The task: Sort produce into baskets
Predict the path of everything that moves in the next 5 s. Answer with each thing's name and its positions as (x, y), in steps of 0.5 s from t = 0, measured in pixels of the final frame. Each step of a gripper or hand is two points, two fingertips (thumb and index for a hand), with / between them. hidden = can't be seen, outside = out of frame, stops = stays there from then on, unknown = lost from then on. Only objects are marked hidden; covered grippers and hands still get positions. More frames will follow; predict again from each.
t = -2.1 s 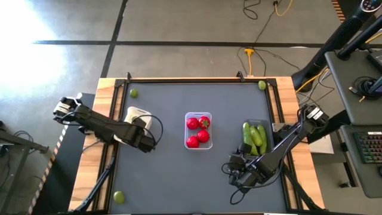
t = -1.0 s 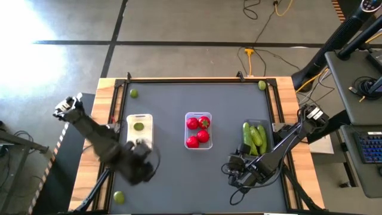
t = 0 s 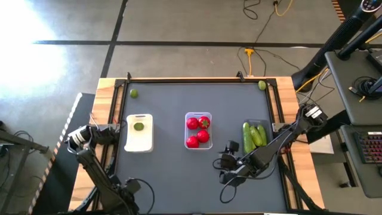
green lime: (138, 127) (138, 127) (138, 127) (138, 127) hidden hidden hidden hidden hidden hidden (146, 118)
robot's left gripper: (118, 191)/(126, 202) (116, 190)/(122, 202) (116, 190)/(121, 201) (126, 186)/(130, 196) (146, 147)/(150, 157) (138, 128)/(144, 136) (139, 125)/(146, 133) (137, 124)/(144, 132) (132, 124)/(140, 133) (161, 114)/(169, 125) (189, 120)/(192, 133)
robot's right gripper: (215, 168)/(218, 153) (216, 168)/(219, 153) (216, 168)/(219, 153) (215, 168)/(219, 153) (215, 169)/(218, 153) (217, 169)/(220, 154) (215, 170)/(218, 155) (215, 171)/(218, 156) (221, 159)/(224, 143) (243, 118)/(252, 107) (245, 94)/(257, 88)

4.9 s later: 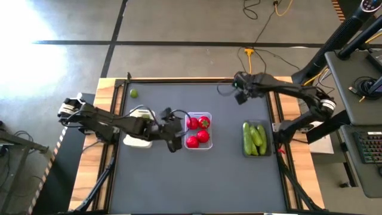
green lime: hidden hidden (261, 85) (258, 86) (254, 86) (253, 86) (247, 87) (229, 93) hidden (192, 102) (190, 105)
hand on the right: outside outside (264, 208)/(278, 209) outside outside (262, 207)/(276, 202) (261, 208)/(272, 202) outside outside outside outside
robot's left gripper: (182, 118)/(186, 131) (190, 116)/(192, 129) (184, 119)/(187, 131) (180, 121)/(183, 133) (174, 112)/(179, 122) (173, 113)/(179, 123) (174, 115)/(179, 125) (174, 113)/(179, 121) (179, 106)/(183, 116) (181, 111)/(183, 121) (178, 102)/(179, 112)
robot's right gripper: (247, 96)/(259, 89) (249, 86)/(261, 82) (250, 85)/(262, 81) (252, 92)/(263, 86) (247, 92)/(258, 85) (247, 87)/(259, 84) (246, 91)/(252, 88) (221, 97)/(224, 94) (202, 102)/(205, 98) (191, 107)/(193, 101) (192, 111)/(195, 102)

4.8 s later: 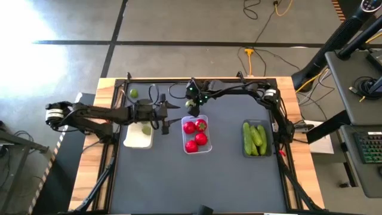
green lime: (190, 105) (191, 105) (191, 105) (191, 105) (191, 105) (192, 105) (181, 110) hidden hidden hidden hidden
robot's left gripper: (180, 108)/(182, 118) (177, 92)/(178, 100) (185, 92)/(187, 101) (187, 97)/(188, 107) (191, 100)/(191, 110) (192, 101)/(192, 108) (189, 98)/(189, 104) (157, 120)/(158, 125) (135, 125)/(138, 130) (132, 124)/(135, 129) (135, 123)/(138, 129)
robot's right gripper: (190, 109)/(193, 101) (197, 107)/(201, 97) (207, 107)/(212, 98) (213, 108)/(218, 100) (212, 111)/(217, 103) (211, 113)/(216, 105) (209, 110)/(214, 101) (209, 125)/(211, 115) (210, 146)/(210, 136) (213, 159)/(212, 148) (215, 161)/(213, 150)

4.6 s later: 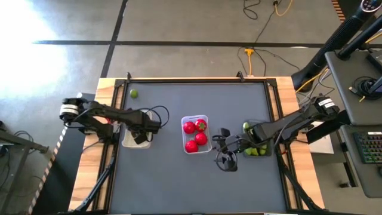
robot's left gripper: (132, 124)/(135, 130) (136, 122)/(138, 129) (133, 121)/(136, 129) (140, 107)/(143, 117) (137, 87)/(144, 95) (133, 81)/(143, 84) (132, 86)/(142, 89) (130, 92)/(140, 96) (129, 95)/(134, 98) (134, 99)/(138, 103) (130, 125)/(133, 129)
robot's right gripper: (214, 160)/(212, 150) (215, 161)/(213, 150) (211, 154)/(209, 140) (211, 155)/(210, 141) (208, 149)/(207, 135) stops

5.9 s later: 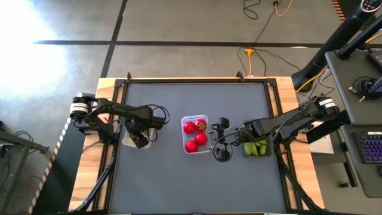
robot's left gripper: (129, 133)/(133, 140) (134, 128)/(138, 136) (158, 116)/(161, 124) (184, 118)/(186, 127) (179, 117)/(181, 126) (159, 113)/(161, 122) (151, 115)/(152, 125) (149, 118)/(149, 128) (150, 118)/(150, 128) (152, 120)/(152, 129) (152, 120)/(153, 130)
robot's right gripper: (208, 148)/(209, 134) (208, 148)/(209, 134) (210, 148)/(210, 134) (207, 142)/(207, 131) (206, 134)/(207, 125) (209, 121)/(210, 118) (224, 118)/(224, 118) (247, 125)/(247, 125) (242, 135)/(242, 135) (239, 127)/(239, 127) (240, 133)/(240, 133)

